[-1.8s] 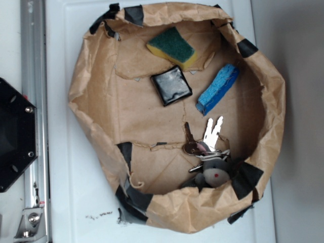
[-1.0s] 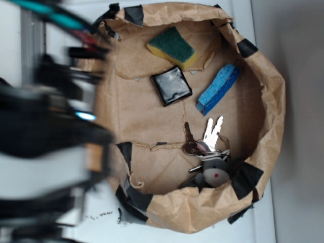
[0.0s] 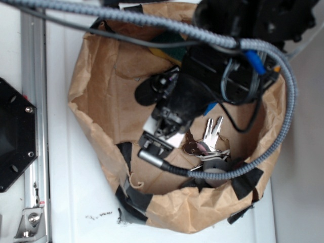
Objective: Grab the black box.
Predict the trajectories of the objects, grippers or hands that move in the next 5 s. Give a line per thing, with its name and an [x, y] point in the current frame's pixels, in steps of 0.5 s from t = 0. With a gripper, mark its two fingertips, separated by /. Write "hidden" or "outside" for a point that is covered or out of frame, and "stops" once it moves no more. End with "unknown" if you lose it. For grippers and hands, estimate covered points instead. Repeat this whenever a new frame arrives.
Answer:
robot's right gripper: [187, 85]/[160, 137] [201, 76]/[162, 113] [199, 87]/[160, 114] [199, 90]/[161, 117] [199, 85]/[160, 112] [196, 76]/[157, 104] [203, 73]/[167, 101] [204, 75]/[167, 101] [201, 91]/[164, 112] [197, 100]/[159, 120] [198, 100]/[160, 121]

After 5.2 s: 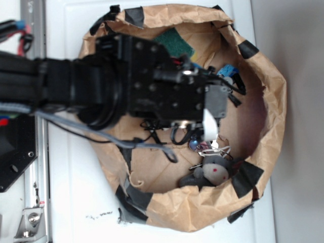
blue sponge: [218, 90] [228, 96] [217, 90] stops
robot's right gripper: [197, 99]/[164, 118] [184, 98]/[166, 111] [178, 102]/[169, 109] [183, 106]/[173, 113] [174, 84]/[159, 101] [172, 56]/[152, 90] [172, 53]/[150, 91] [161, 64]/[139, 103] [174, 71]/[160, 112] [165, 86]/[148, 123] [154, 90]/[132, 125]

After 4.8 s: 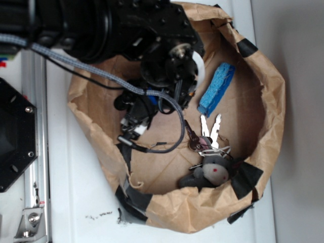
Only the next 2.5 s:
robot's right gripper: [158, 90]/[137, 126] [152, 88]/[136, 115] [165, 82]/[155, 107] [191, 69]/[185, 96] [185, 75]/[176, 102] [173, 78]/[162, 104]

